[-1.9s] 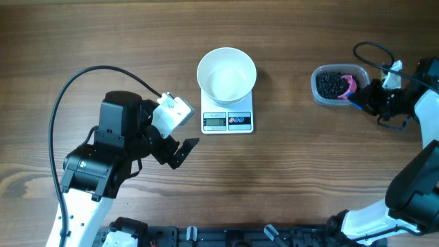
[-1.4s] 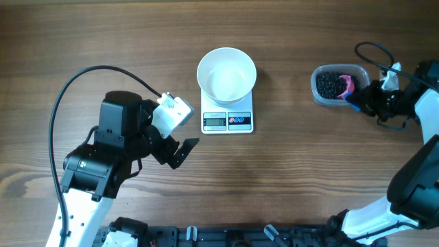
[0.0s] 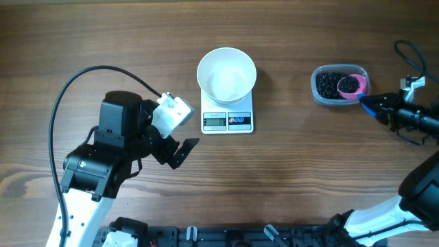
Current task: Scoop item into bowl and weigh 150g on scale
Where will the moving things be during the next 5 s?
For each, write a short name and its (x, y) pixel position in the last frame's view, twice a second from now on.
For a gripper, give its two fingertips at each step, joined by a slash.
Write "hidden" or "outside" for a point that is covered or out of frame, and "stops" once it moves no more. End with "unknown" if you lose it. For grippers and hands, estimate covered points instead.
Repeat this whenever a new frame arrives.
pink scoop with blue handle: (355, 89) (353, 83) (338, 76) (304, 70) (272, 67) (240, 65) (236, 61) (233, 62) (236, 63) (238, 60) (241, 56)
robot's right gripper: (361, 99)/(361, 100) (361, 94)/(361, 94) (347, 88)/(347, 88) (307, 78)/(307, 78) (263, 71)/(263, 71) (246, 76)/(246, 76) (247, 74)/(247, 74) (242, 77)/(242, 77) (246, 79)/(247, 79) (250, 80)/(251, 79) (249, 74)/(250, 74)

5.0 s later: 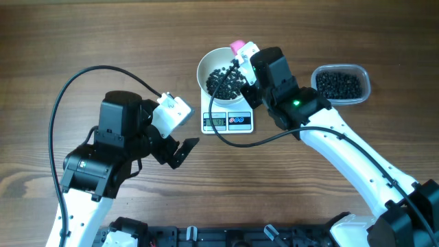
pink scoop with blue handle: (241, 56) (268, 39) (307, 73) (320, 84) (323, 79) (312, 79) (324, 70) (340, 69) (343, 72) (340, 76) (336, 80)
robot's right gripper: (249, 74)/(250, 74) (271, 59)/(271, 59) (305, 97)/(306, 97) (317, 107)/(318, 108) (321, 102)/(322, 102) (305, 97)/(306, 97) (314, 89)/(315, 89) (345, 86)/(346, 86) (332, 84)/(333, 84) (338, 90)/(338, 90) (333, 93)/(334, 93)

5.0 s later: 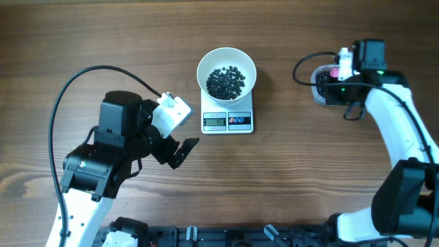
pink scoop with blue handle: (336, 80) (335, 83) (336, 87) (340, 89) (339, 88) (313, 78) (276, 71) (256, 68) (236, 64) (237, 60) (228, 62)
robot's right gripper: (333, 93)/(334, 93) (334, 95)/(334, 95) (333, 99)/(333, 100) (340, 102)/(341, 102) (344, 100)/(344, 101) (333, 92)/(333, 92) (270, 87)/(271, 88) (254, 82)/(254, 82) (248, 82)/(248, 82) (250, 78)/(250, 78) (241, 80)/(242, 79)

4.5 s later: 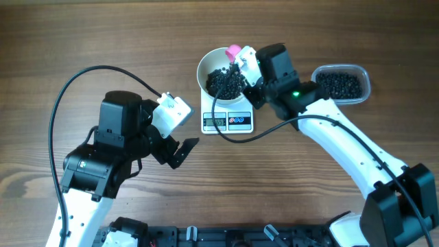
pink scoop with blue handle: (237, 60) (228, 62) hidden hidden (355, 86) (348, 85) (342, 85) (341, 85) (351, 86) (327, 78) (282, 66)
robot's right gripper: (250, 78)/(250, 78) (241, 80)/(242, 79) (307, 79)/(308, 79) (350, 101)/(351, 101) (356, 98)/(356, 97) (339, 98)/(340, 98) (338, 97)/(338, 97) (337, 98)/(337, 99) (355, 98)/(356, 98) (349, 92)/(349, 92) (289, 80)/(290, 80)

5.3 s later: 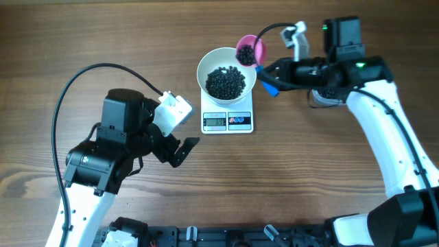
pink scoop with blue handle: (254, 58) (245, 67) (242, 60) (351, 61) (344, 72) (337, 83) (335, 84) (350, 84) (330, 74) (294, 70) (248, 70)
robot's right gripper: (260, 75)/(260, 75) (252, 80)/(252, 80) (248, 78)/(248, 77) (355, 81)/(355, 81) (342, 95)/(343, 95) (333, 96)/(333, 96) (329, 98)/(330, 98) (349, 96)/(349, 96) (348, 90)/(349, 90) (277, 83)/(277, 83) (254, 84)/(254, 84)

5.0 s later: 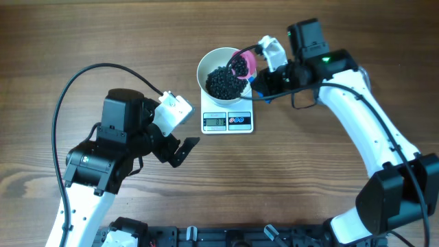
pink scoop with blue handle: (248, 70) (238, 63) (230, 56) (270, 65) (309, 74) (349, 83) (357, 83) (342, 85) (327, 84) (328, 84) (333, 82)
robot's right gripper: (254, 84)/(254, 84) (251, 79)/(251, 79) (248, 72)/(248, 72) (248, 69)/(249, 68) (341, 80)/(342, 80) (349, 96)/(350, 96) (357, 97)/(358, 97) (339, 96)/(340, 96) (321, 94)/(322, 94) (320, 94)/(321, 94) (337, 92)/(337, 92)

